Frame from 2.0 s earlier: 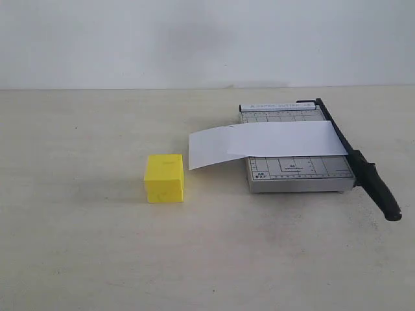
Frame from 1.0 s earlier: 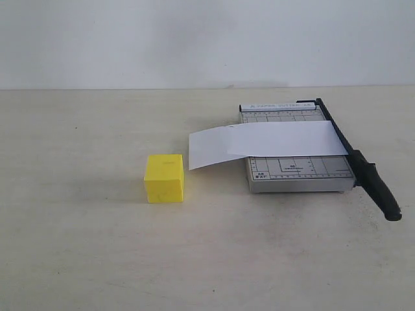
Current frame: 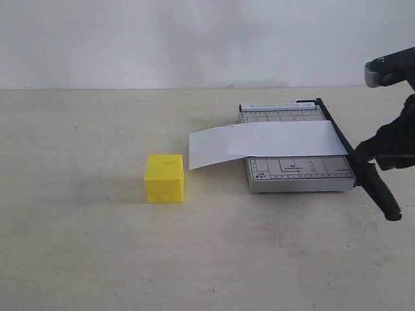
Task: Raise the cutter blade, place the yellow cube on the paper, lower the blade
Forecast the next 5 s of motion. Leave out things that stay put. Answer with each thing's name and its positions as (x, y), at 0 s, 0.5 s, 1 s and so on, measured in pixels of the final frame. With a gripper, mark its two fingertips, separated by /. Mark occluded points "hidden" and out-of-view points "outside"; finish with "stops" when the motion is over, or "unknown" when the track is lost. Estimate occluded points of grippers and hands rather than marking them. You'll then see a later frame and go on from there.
black cutter blade with handle: (362, 165) (362, 165) (362, 165) (362, 165) (362, 165) (363, 158) (366, 147) (368, 136) (369, 124) stops
robot's right gripper: (400, 150)/outside (381, 159)/outside (373, 139)/(408, 135) (389, 135)/outside (387, 157)/outside (387, 188)/outside (393, 186)/(410, 185) (414, 136)/outside outside outside outside

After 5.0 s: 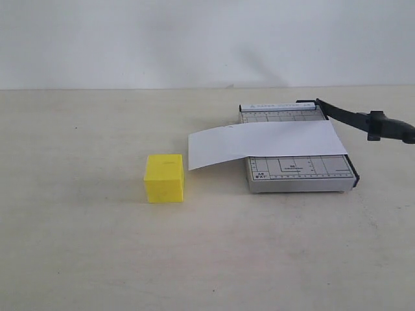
white paper strip: (267, 141) (267, 141) (267, 141) (267, 141) (267, 141) (267, 141) (267, 141) (270, 141) (278, 142) (284, 142) (285, 141)
robot's left gripper: outside outside outside outside (153, 67)/(156, 67) (233, 99)/(236, 99) (262, 126)/(264, 127) (280, 140)/(281, 141) (292, 142)/(294, 143) (296, 143)/(298, 144) (309, 120)/(311, 121)

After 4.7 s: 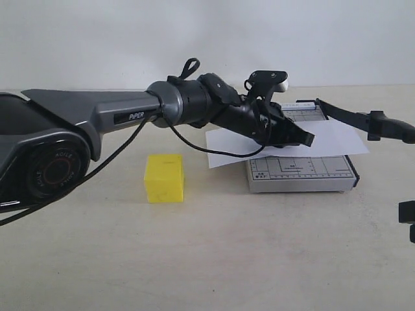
robot's left gripper: (300, 139)/(302, 140) (303, 103)/(306, 103) (181, 115)/(184, 116) outside outside outside outside outside outside (106, 115)/(110, 115) (136, 160)/(179, 145)

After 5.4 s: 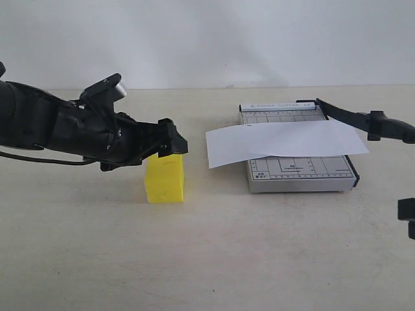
yellow cube: (164, 178) (163, 174) (161, 166) (193, 97) (227, 93) (257, 119) (275, 132) (281, 133) stops
robot's left gripper: (145, 158)/(187, 147) (147, 151)/(193, 153) (150, 163)/(185, 164) (152, 59)/(191, 66) (260, 83)/(287, 94) (269, 107)/(291, 123) (277, 110)/(299, 126) (282, 95)/(301, 103) (227, 89)/(229, 90) (158, 92)/(160, 93) (8, 31)/(11, 31)

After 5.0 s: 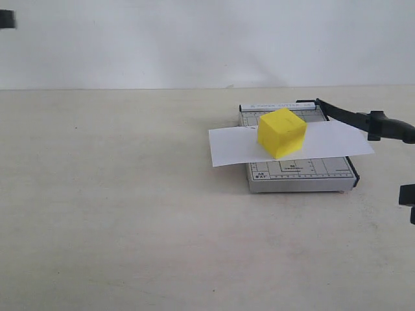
white paper strip: (289, 143) (289, 143) (289, 143) (289, 143) (289, 143) (288, 143) (287, 143) (284, 143) (279, 143) stops
black cutter blade with handle: (369, 123) (369, 123) (369, 123) (369, 123) (369, 123) (369, 127) (368, 137) (366, 147) (363, 160) (362, 165) (362, 165)
robot's right gripper: outside outside (410, 204)/outside (407, 147)/outside outside (408, 112)/outside (409, 114)/outside (400, 165)/outside (392, 193)/(406, 195) (382, 211)/(409, 215) outside

